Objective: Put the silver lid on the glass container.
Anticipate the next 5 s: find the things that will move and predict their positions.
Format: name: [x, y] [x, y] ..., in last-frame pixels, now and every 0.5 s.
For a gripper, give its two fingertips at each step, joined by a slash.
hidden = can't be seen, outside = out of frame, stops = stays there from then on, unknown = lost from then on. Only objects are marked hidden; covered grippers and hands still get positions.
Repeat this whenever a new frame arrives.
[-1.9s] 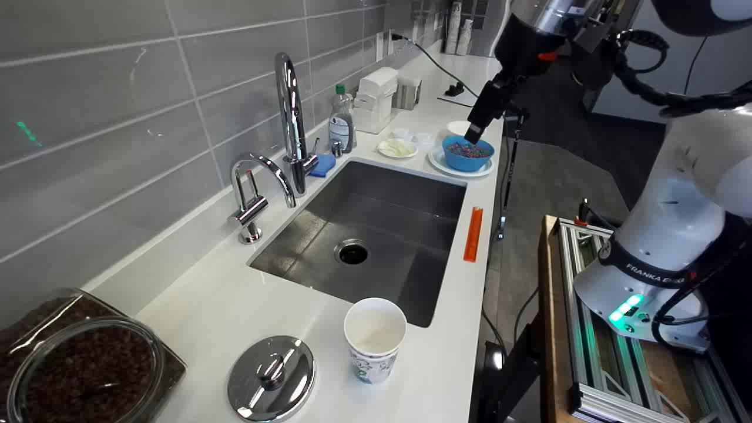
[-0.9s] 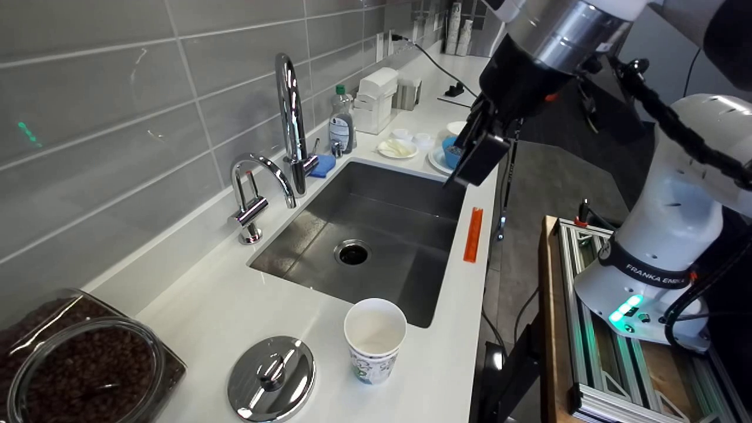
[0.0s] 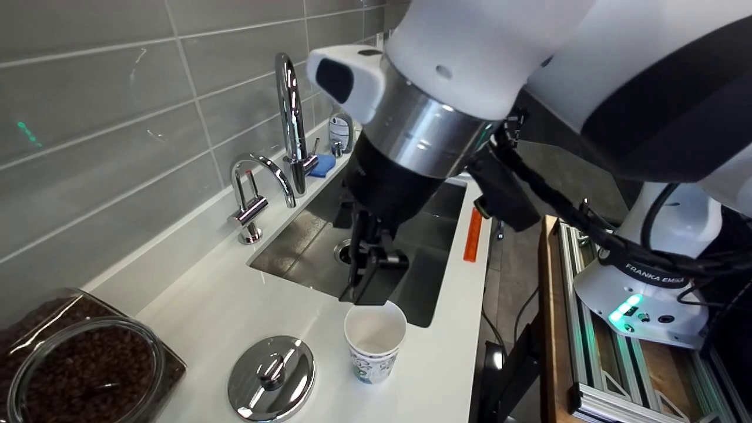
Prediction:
gripper: [338, 228]/[346, 294] [320, 237]/[327, 303] [319, 256]/[329, 324] [314, 315]/[328, 383] [297, 347]/[310, 414] [273, 354]/[287, 417] [263, 350]/[275, 408] [262, 347]/[274, 403] [267, 357]/[276, 394] [269, 363]/[275, 389] [263, 363]/[269, 391]

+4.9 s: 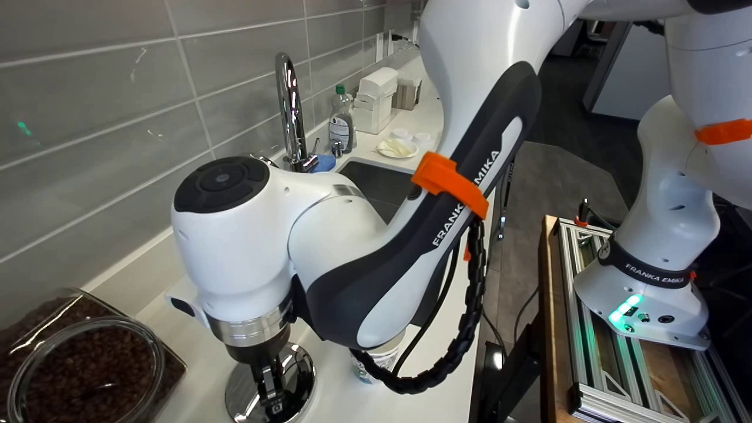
silver lid: [270, 384] [247, 388] [223, 392] [199, 394] [167, 386] [136, 382] [114, 381] [99, 384] [84, 390] [72, 393] [68, 391]
gripper: [266, 363]/[272, 390] [245, 364]/[251, 395] [221, 372]/[228, 410] [201, 369]/[205, 413] [172, 347]/[170, 392] [146, 343]/[139, 390] [124, 346]/[114, 394] [111, 348]/[99, 395] [98, 346]/[84, 394] [94, 352]/[79, 401] [101, 346]/[84, 394]

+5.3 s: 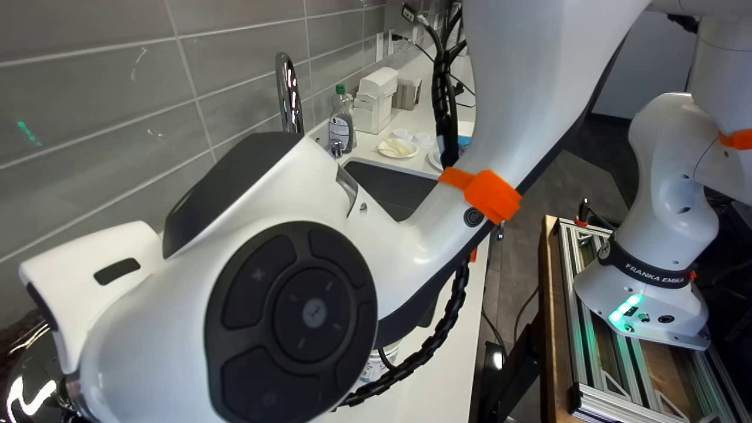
silver lid: [69, 388] [75, 381] [87, 377] stops
gripper: [104, 344]/[87, 390] [106, 348]/[87, 394] [109, 351]/[89, 397] [110, 352]/[89, 397] [107, 353]/[86, 398] [106, 353]/[86, 399] [124, 342]/[90, 421] [117, 342]/outside [103, 354]/outside [127, 350]/outside [181, 326]/outside

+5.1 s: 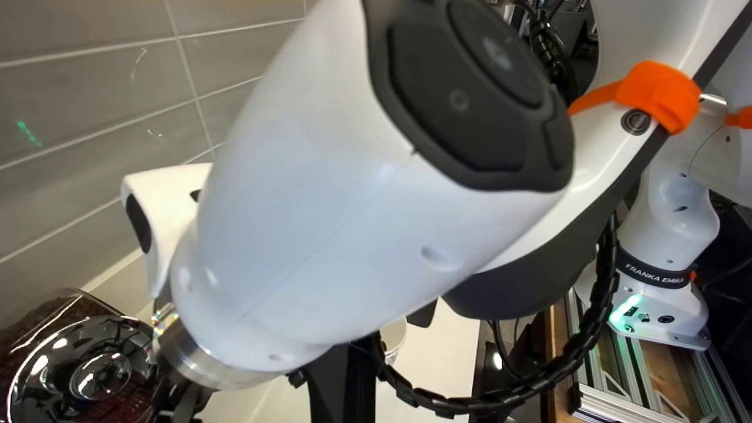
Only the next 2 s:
gripper: [197, 319]/[156, 422] [248, 306]/[218, 400] [295, 298]/[283, 385] [327, 295]/[334, 385] [366, 271]/[383, 362]

